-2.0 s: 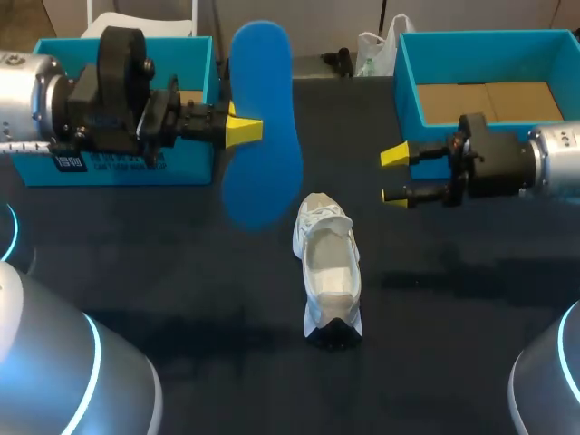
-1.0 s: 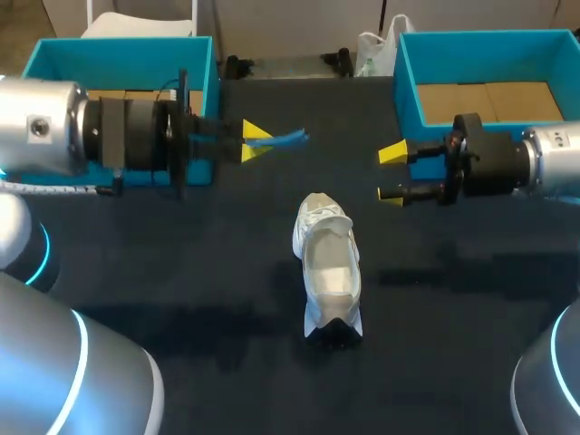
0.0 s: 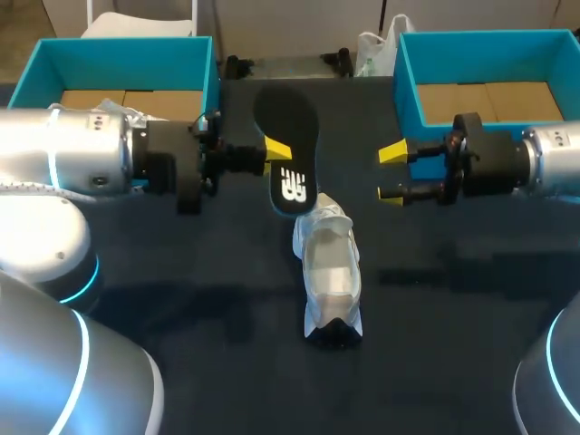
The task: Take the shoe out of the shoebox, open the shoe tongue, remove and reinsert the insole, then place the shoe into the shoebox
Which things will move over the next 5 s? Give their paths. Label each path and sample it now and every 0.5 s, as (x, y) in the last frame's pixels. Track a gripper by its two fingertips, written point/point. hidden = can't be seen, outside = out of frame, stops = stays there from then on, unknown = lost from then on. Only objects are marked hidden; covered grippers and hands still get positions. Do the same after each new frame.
black and blue insole: (288, 148) (294, 151) (303, 166) (311, 172) (316, 175) (316, 176) (316, 176) (316, 176) (316, 174) (317, 174) (321, 182)
robot's left gripper: (290, 156)/(290, 158) (295, 158)/(295, 160) (306, 173)/(306, 174) (314, 181)/(314, 183) (318, 183)/(318, 185) (318, 183)/(318, 184) (318, 183)/(318, 184) (318, 183)/(318, 184) (318, 183)/(318, 184) (318, 180)/(316, 186) (284, 158)/(269, 192)
robot's right gripper: (379, 161)/(379, 193) (379, 161)/(379, 193) (366, 154)/(369, 186) (346, 150)/(352, 182) (333, 152)/(338, 184) (325, 154)/(328, 179) (319, 156)/(320, 172) (313, 159)/(314, 171) (313, 163)/(314, 168) (314, 166)/(314, 167) (319, 176)/(320, 177)

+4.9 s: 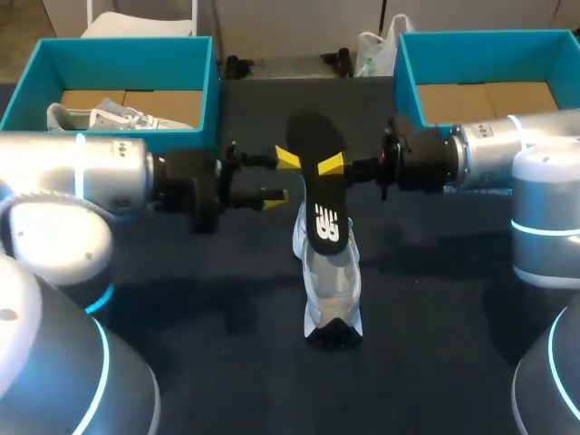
black and blue insole: (321, 180) (324, 190) (327, 199) stops
robot's left gripper: (295, 165)/(285, 194) (257, 137)/(236, 175) (274, 112)/(240, 148) (308, 98)/(259, 127) (332, 101)/(276, 117) (346, 104)/(288, 111) (350, 97)/(294, 107) (315, 94)/(263, 121) (297, 95)/(255, 132) (272, 100)/(247, 146) (273, 128)/(258, 172)
robot's right gripper: (319, 173)/(319, 175) (324, 184)/(324, 185) (327, 194)/(327, 196) stops

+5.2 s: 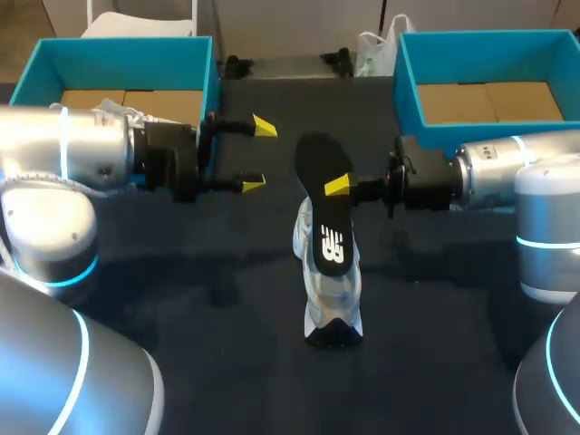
black and blue insole: (328, 200) (328, 200) (328, 200) (328, 200) (328, 200) (328, 200) (324, 200) (306, 205) (298, 215) (285, 234) (278, 246)
robot's left gripper: (275, 136)/(265, 178) (286, 152)/(288, 189) (304, 158)/(307, 187) (319, 168)/(318, 184) (325, 170)/(324, 179) (328, 173)/(328, 177) (329, 174)/(329, 177) (314, 181)/(314, 183) (297, 185)/(297, 188) (287, 203)/(286, 207) (284, 222)/(283, 226)
robot's right gripper: (326, 193)/(326, 195) (326, 193)/(326, 195) (326, 193)/(326, 195) (326, 193)/(326, 195) (326, 193)/(326, 195) (326, 193)/(326, 195) (327, 190)/(327, 196) (361, 188)/(366, 207) (374, 187)/(389, 200) (403, 222)/(416, 209) (411, 254)/(422, 227)

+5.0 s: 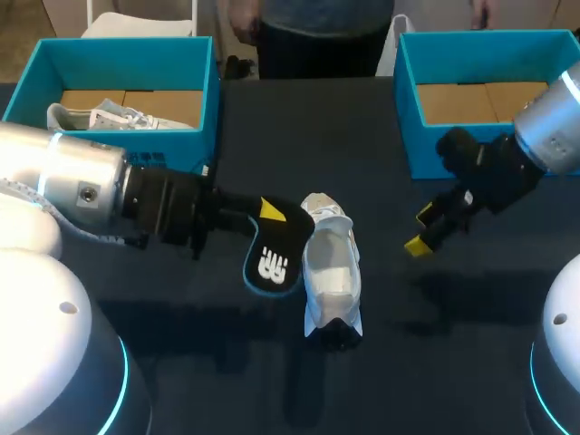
black and blue insole: (278, 246) (265, 242) (288, 257) (298, 262) (310, 261) (320, 260) (326, 260) (333, 261) (336, 262) stops
robot's left gripper: (284, 222)/(283, 226) (275, 227)/(274, 231) (292, 260)/(291, 264) (300, 269)/(299, 273) (313, 267)/(312, 270) (319, 267)/(319, 270) (327, 271)/(326, 274) (335, 268)/(335, 271) (340, 266)/(340, 269) (344, 269)/(344, 272) (339, 270)/(338, 273)
robot's right gripper: (411, 254)/(422, 227) (410, 271)/(421, 242) (400, 302)/(408, 269) (393, 307)/(401, 273) (374, 313)/(381, 271) (369, 312)/(374, 269) (368, 310)/(371, 267) stops

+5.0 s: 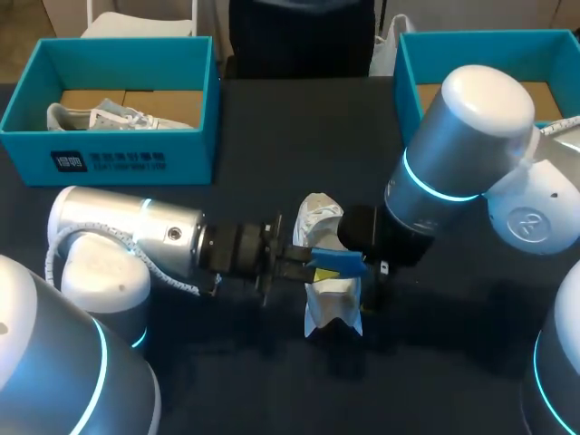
black and blue insole: (337, 263) (337, 266) (339, 263) (336, 264) (334, 266) (334, 270) (334, 275) (335, 272) (336, 265) stops
robot's left gripper: (339, 270)/(338, 273) (339, 271)/(339, 274) (341, 270)/(341, 273) (336, 272)/(335, 275) (335, 270)/(335, 273) (335, 269)/(335, 272) (339, 260)/(338, 281) (342, 271)/(341, 278) (340, 270)/(340, 273) (344, 260)/(343, 271) (345, 259)/(343, 277)

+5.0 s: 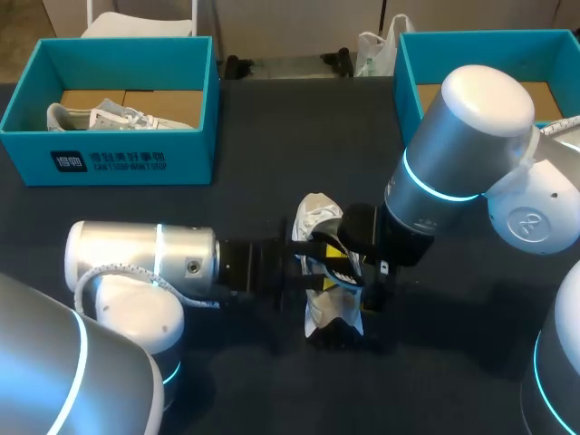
robot's left gripper: (345, 259)/(343, 277) (343, 270)/(343, 273) (345, 263)/(344, 266) (347, 260)/(346, 274) (343, 270)/(342, 272) (343, 265)/(343, 269) (343, 265)/(340, 280) (338, 273)/(338, 276) (343, 267)/(341, 274) (340, 269)/(336, 282) (335, 275)/(335, 277)

